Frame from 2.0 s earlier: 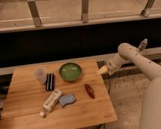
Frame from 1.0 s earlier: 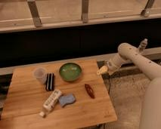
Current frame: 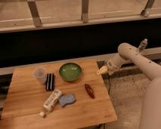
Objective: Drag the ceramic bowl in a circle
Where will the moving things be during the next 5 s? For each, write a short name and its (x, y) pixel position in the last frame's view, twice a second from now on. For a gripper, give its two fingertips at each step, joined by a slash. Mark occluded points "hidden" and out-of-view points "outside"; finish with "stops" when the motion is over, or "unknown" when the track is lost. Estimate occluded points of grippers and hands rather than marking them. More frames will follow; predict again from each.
green ceramic bowl: (70, 72) (70, 72) (70, 72) (70, 72) (70, 72) (70, 72) (70, 72) (69, 74) (71, 75) (75, 71) (76, 69)
robot's right gripper: (96, 76)/(107, 74) (91, 72)/(101, 69) (84, 69)/(94, 66) (85, 69)/(94, 66) (76, 68)/(84, 65) (72, 71)/(80, 69) (74, 73)/(81, 71) (77, 74)/(79, 73) (79, 72)/(79, 72) (83, 65)/(84, 65) (83, 63)/(84, 63)

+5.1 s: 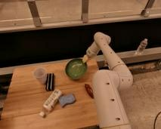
green ceramic bowl: (76, 69) (76, 69) (77, 72) (80, 78) (85, 78) (84, 75) (81, 76) (81, 80) (85, 81) (92, 81) (88, 78)
dark red oblong object: (90, 91) (90, 91) (90, 91) (91, 92) (94, 94) (94, 94) (94, 94) (94, 94) (95, 95) (99, 97) (99, 97)
robot's right gripper: (84, 63)/(84, 63) (83, 63)/(84, 63) (83, 63)/(84, 63) (87, 73)/(88, 73) (93, 73)/(94, 73) (91, 68)/(91, 68) (89, 71)/(89, 71) (88, 73)/(88, 73) (93, 77)/(93, 77) (101, 78)/(102, 78) (97, 73)/(98, 73)

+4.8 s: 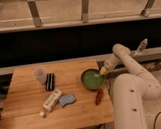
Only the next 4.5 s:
green ceramic bowl: (93, 79) (81, 76) (79, 77) (82, 79) (90, 80) (84, 78) (80, 78) (80, 78) (81, 79) (83, 79)
robot's right gripper: (100, 75)/(101, 75) (88, 70)/(89, 70) (82, 71)/(83, 71) (90, 74)/(90, 74) (98, 75)/(98, 75) (92, 73)/(92, 72) (84, 71)/(85, 71) (86, 74)/(92, 71) (84, 73)/(93, 69) (86, 71)/(95, 67)

